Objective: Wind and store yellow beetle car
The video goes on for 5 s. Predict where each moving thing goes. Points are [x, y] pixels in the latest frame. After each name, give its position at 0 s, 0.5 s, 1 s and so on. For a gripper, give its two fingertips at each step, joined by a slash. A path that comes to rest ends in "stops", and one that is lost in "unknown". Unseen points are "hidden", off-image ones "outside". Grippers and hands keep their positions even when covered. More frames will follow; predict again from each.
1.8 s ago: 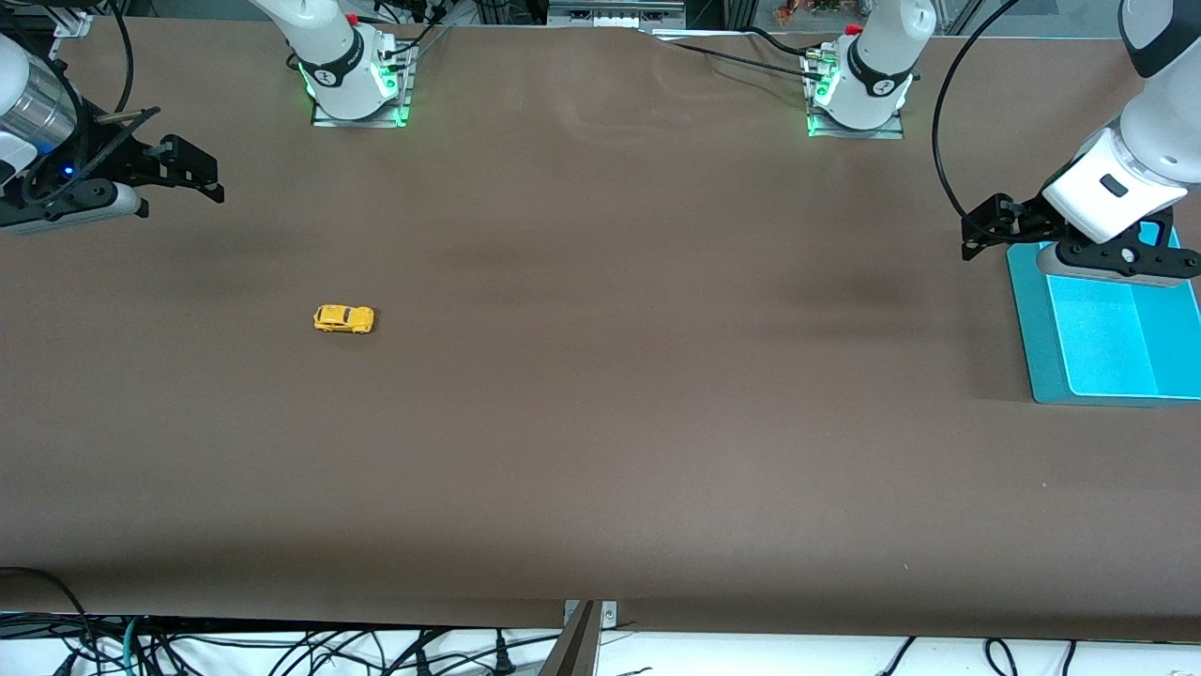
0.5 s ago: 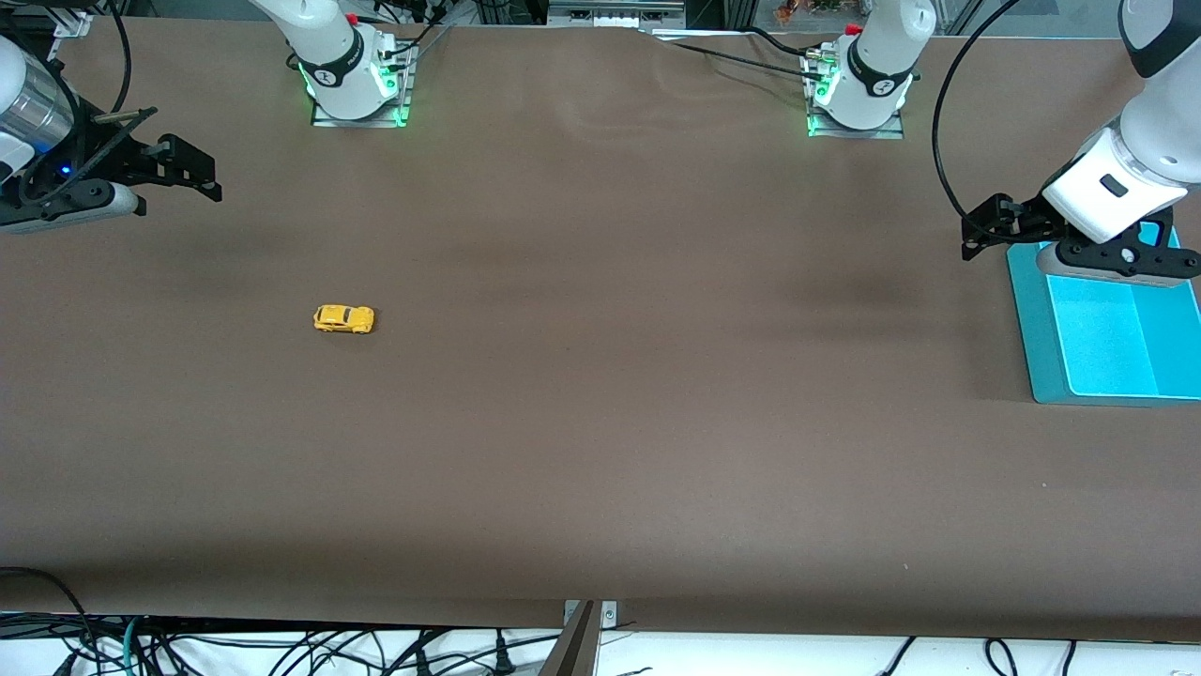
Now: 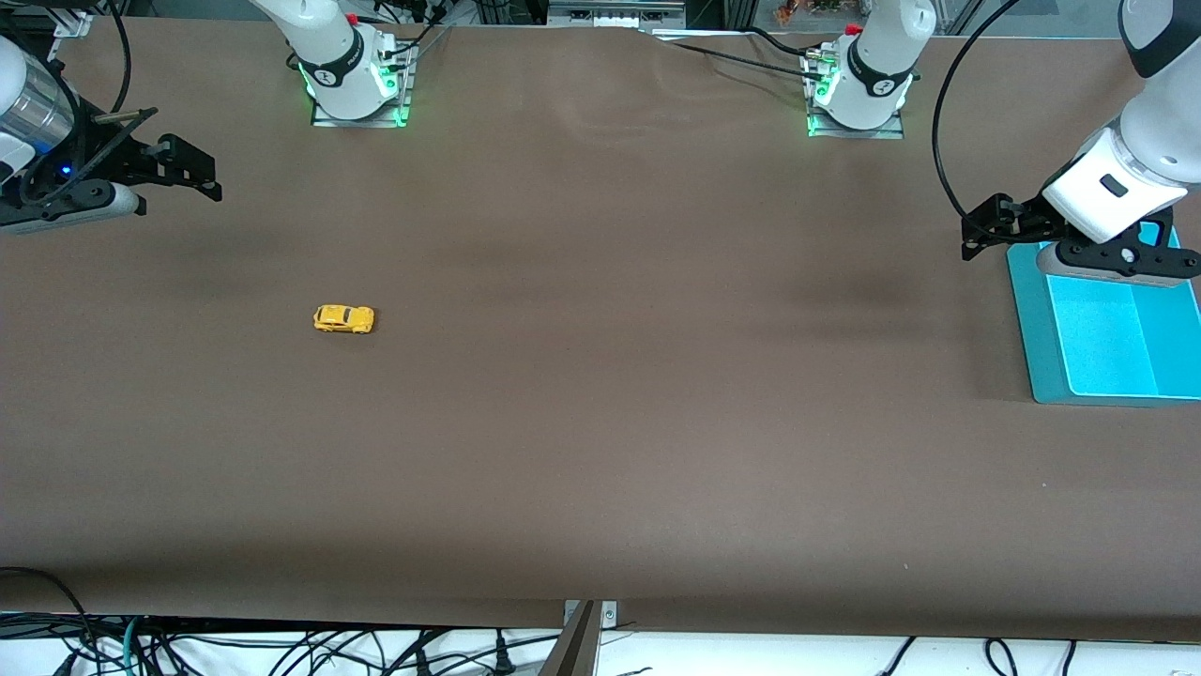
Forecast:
yellow beetle toy car: [343, 319] [343, 319] [343, 319] [343, 319] [343, 319] [343, 319] [343, 319] [343, 319] [352, 312] [372, 307] [379, 308]
robot's right gripper: [147, 208]/[215, 195] [147, 208]/[216, 195] [153, 210]/[220, 197] [177, 229]/[241, 218] [210, 259]/[269, 248] [256, 289]/[308, 274] [294, 310]/[328, 271] [328, 327]/[339, 282] [342, 322]/[347, 293] [369, 317]/[371, 295] [374, 319]/[375, 297]

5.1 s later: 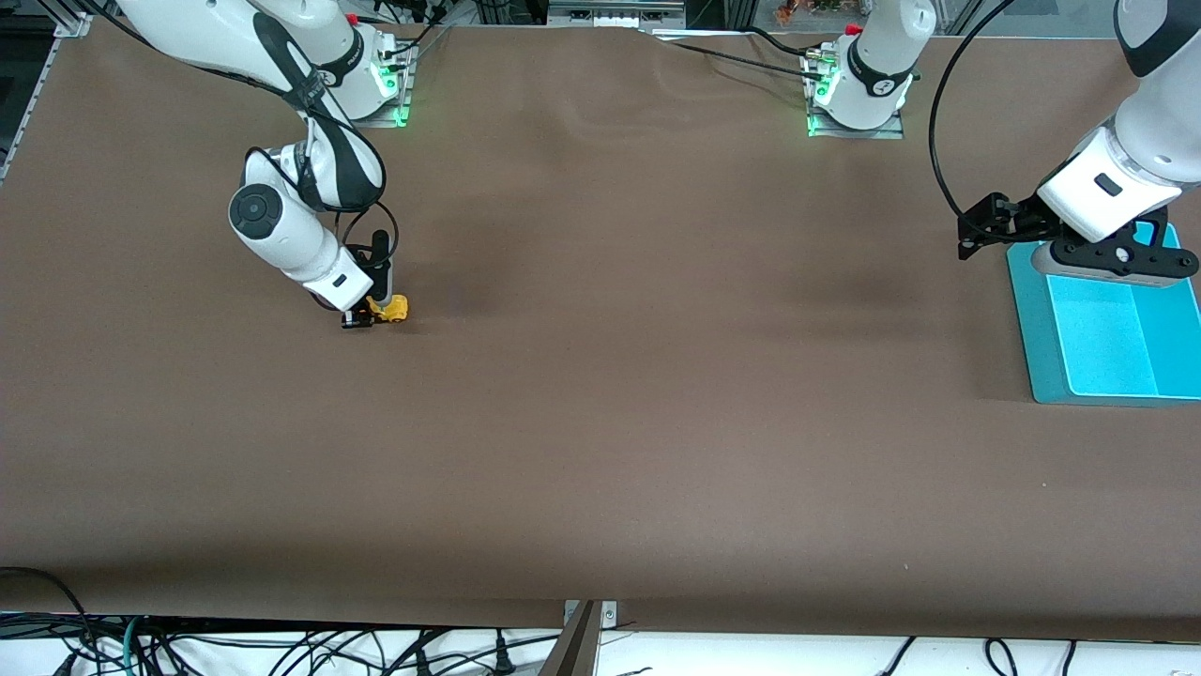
yellow beetle toy car: [379, 308] [372, 310] [327, 315] [277, 314] [288, 315] [339, 305] [483, 268] [648, 226] [716, 207] [784, 188] [837, 173]
robot's right gripper: [375, 319]/[375, 298] [368, 320]/[369, 299] [320, 325]/[322, 304] [268, 324]/[271, 303] [269, 325]/[272, 303] [271, 355]/[271, 308] [229, 357]/[233, 304] [143, 351]/[167, 295] [100, 333]/[136, 278] stops

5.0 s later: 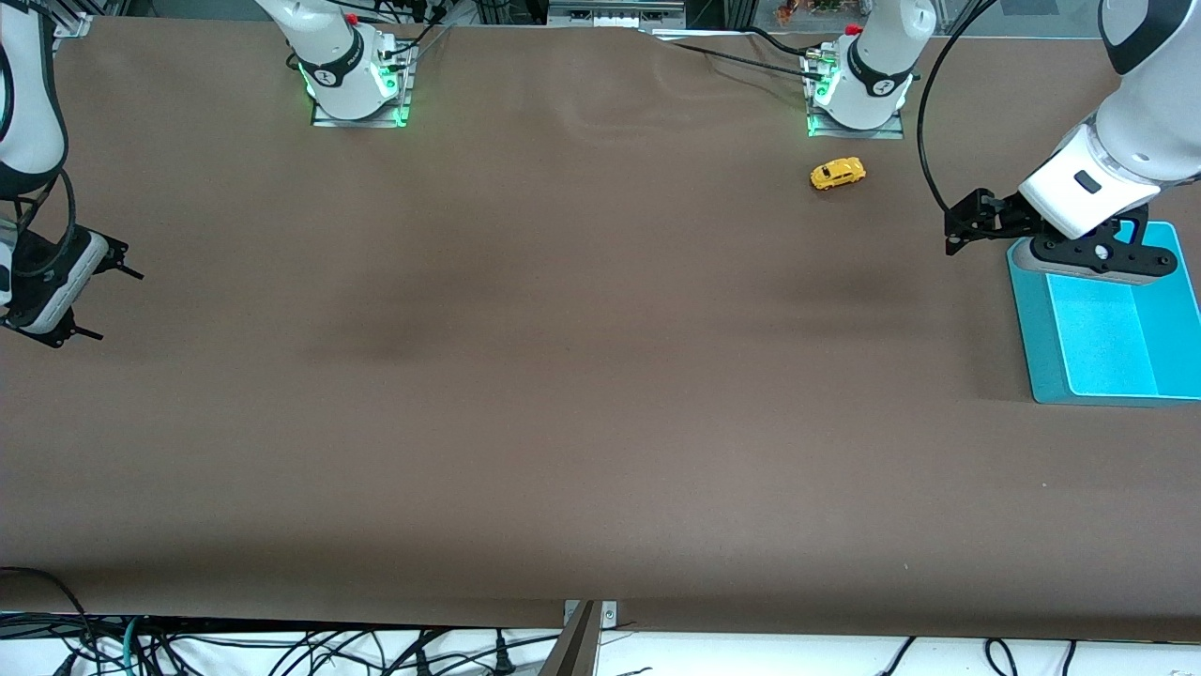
robot's left gripper: [951, 247]/[1025, 258] [926, 243]/[996, 256] [915, 232]/[981, 251] [876, 202]/[927, 231] [839, 167]/[877, 200] [810, 152]/[836, 191] [815, 145]/[836, 184] [825, 144]/[847, 183] [839, 153]/[864, 188] [835, 153]/[857, 190] [830, 151]/[850, 189]
robot's right gripper: [100, 333]/[137, 278] [100, 333]/[137, 278] [100, 333]/[137, 278] [98, 329]/[139, 276] [121, 295]/[179, 257] [143, 256]/[210, 240] [150, 248]/[216, 238] stops

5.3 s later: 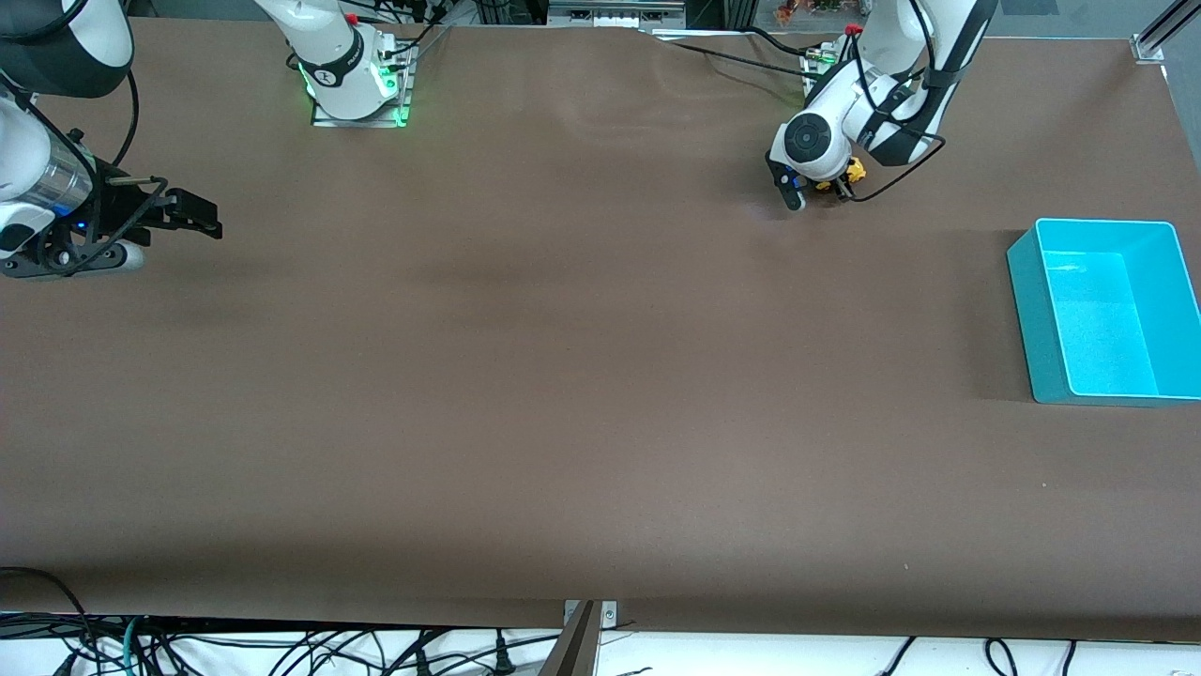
yellow beetle toy car: [837, 173] [839, 171] [857, 179] [901, 226] [1042, 282] [1093, 297] [1088, 310] [1077, 313] stops
robot's left gripper: [828, 151]/[846, 186] [834, 159]/[843, 179] [850, 166]/[859, 187] [896, 212]/[907, 235] [1057, 265]/[1065, 293] [1128, 286]/[1133, 312] [1097, 299]/[1100, 323] [1098, 294]/[1103, 336] [1147, 291]/[1172, 342] [1127, 284]/[1173, 334] [1068, 269]/[1131, 309]

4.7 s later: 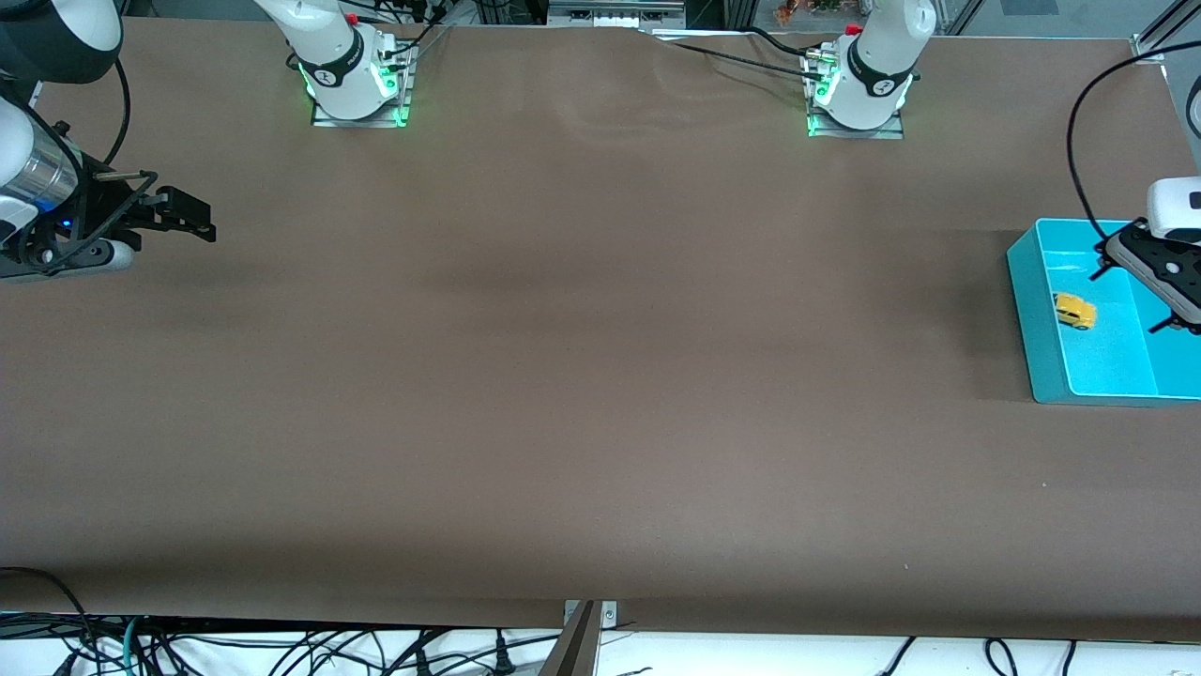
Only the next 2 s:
robot's left gripper: [1103, 280]/[1157, 327] [1033, 263]/[1101, 295] [976, 252]/[1047, 265] [982, 253]/[1052, 260] unknown

